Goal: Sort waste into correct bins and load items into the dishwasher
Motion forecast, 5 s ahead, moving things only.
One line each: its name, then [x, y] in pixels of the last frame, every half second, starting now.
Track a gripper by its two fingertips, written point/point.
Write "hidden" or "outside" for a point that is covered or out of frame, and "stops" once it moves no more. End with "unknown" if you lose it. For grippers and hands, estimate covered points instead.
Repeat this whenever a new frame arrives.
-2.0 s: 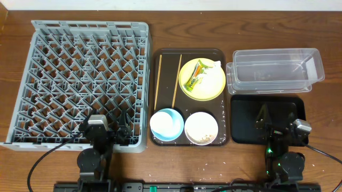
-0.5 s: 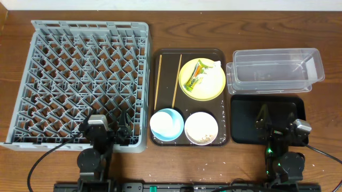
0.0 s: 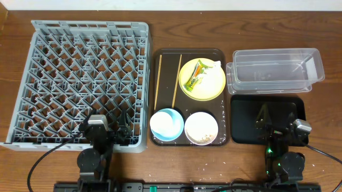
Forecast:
crumpled white napkin: [210, 73] [210, 73] [210, 73] [210, 73] [210, 73] [210, 73] hidden hidden hidden [262, 76] [262, 76]
yellow-green snack wrapper: [196, 75] [196, 75] [196, 75] [196, 75] [196, 75] [196, 75] [196, 75] [196, 75] [196, 75] [196, 75] [214, 74]
robot's left gripper: [97, 104]/[126, 106] [97, 104]/[126, 106] [97, 104]/[126, 106] [104, 104]/[130, 107] [108, 94]/[136, 97] [112, 87]/[139, 83] stops
robot's right gripper: [265, 105]/[290, 113] [265, 105]/[290, 113] [265, 105]/[290, 113] [262, 104]/[286, 110] [238, 108]/[260, 104] [206, 73]/[223, 72] [207, 77]/[214, 78] [233, 59]/[233, 59] [235, 55]/[247, 58] [186, 73]/[200, 75] [211, 75]/[211, 75]

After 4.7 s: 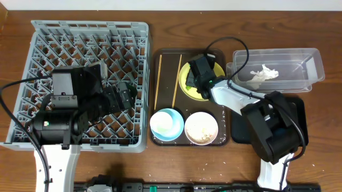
yellow-green snack wrapper: [196, 75] [227, 73] [251, 73] [252, 70] [252, 70] [252, 70] hidden [252, 70] [252, 70] [252, 70] hidden
white cup: [161, 123] [161, 123] [161, 123] [162, 124] [168, 122] [180, 102] [175, 101] [156, 103] [82, 124] [61, 129] [63, 132]
robot's left gripper: [112, 88]/[139, 83] [112, 87]/[139, 83] [112, 87]/[139, 83] [112, 87]/[139, 83] [113, 86]/[139, 82] [143, 74]/[160, 78] [173, 93]/[173, 102] [167, 97]/[176, 101] [62, 123]/[78, 106] [54, 127]/[65, 110] [72, 112]/[90, 93]
robot's right gripper: [196, 76]/[196, 76] [250, 65]/[250, 65] [245, 58]/[256, 62] [179, 115]/[188, 110] [175, 122]/[175, 122] [194, 83]/[194, 83] [174, 91]/[174, 91] [179, 88]/[185, 79] [197, 88]/[208, 83] [198, 90]/[209, 85] [195, 106]/[206, 102]

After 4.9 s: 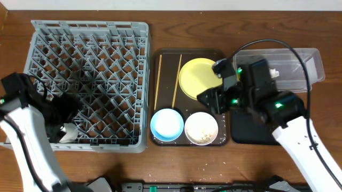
pinkish-white bowl: [201, 129] [201, 129] [207, 125] [214, 121] [216, 118] [232, 108] [252, 105] [261, 102] [259, 102] [244, 109] [223, 119]
rice food scraps: [201, 132] [201, 132] [207, 129] [214, 125] [216, 122] [234, 112] [254, 119] [262, 124] [263, 125] [264, 124] [264, 121]
robot's left gripper: [64, 121]/[80, 98] [107, 102]/[132, 98] [108, 103]/[133, 101] stops
robot's right gripper: [198, 98]/[209, 94] [187, 121]/[194, 120] [194, 118]/[200, 117] [193, 123]/[198, 122] [199, 124]/[199, 124] [219, 105]/[219, 105] [250, 101]/[250, 101] [261, 99]/[261, 99] [261, 97]/[261, 97] [244, 108]/[244, 108] [202, 124]/[202, 124]

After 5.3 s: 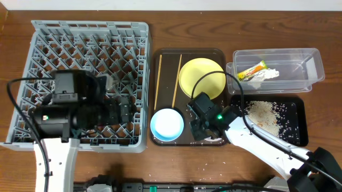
wooden chopstick: [177, 81] [177, 81] [177, 81] [177, 80] [167, 76] hidden hidden hidden [138, 90] stops
robot's left gripper: [110, 102]/[137, 101] [157, 83]/[178, 90] [176, 87]/[182, 89] [180, 87]/[181, 87] [163, 72]/[165, 73] [141, 81]/[142, 82] [154, 72]/[162, 74] [164, 81]/[171, 83] [166, 84]/[172, 86] [168, 86]/[175, 87] [169, 84]/[170, 84]
robot's right gripper: [196, 130]/[202, 128] [225, 96]/[241, 97] [231, 101]/[248, 103] [229, 104]/[244, 106] stops

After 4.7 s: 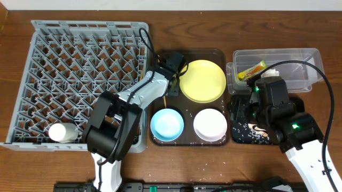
pinkish-white bowl: [210, 125] [210, 125] [210, 125] [210, 125] [210, 125] [210, 125] [192, 104] [129, 79] [95, 70] [106, 73] [116, 76]
wooden chopstick: [162, 82] [162, 83] [146, 66] hidden hidden [138, 90] hidden [138, 90] stops
robot's left gripper: [167, 83]/[175, 84] [167, 88]/[168, 88] [150, 75]/[152, 75] [138, 85]/[146, 87] [168, 92]/[178, 96] [198, 114]/[210, 120] [201, 118]/[202, 118] [108, 65]/[109, 65] [86, 67]/[87, 67] [93, 71]/[101, 72] [113, 75]/[131, 78]

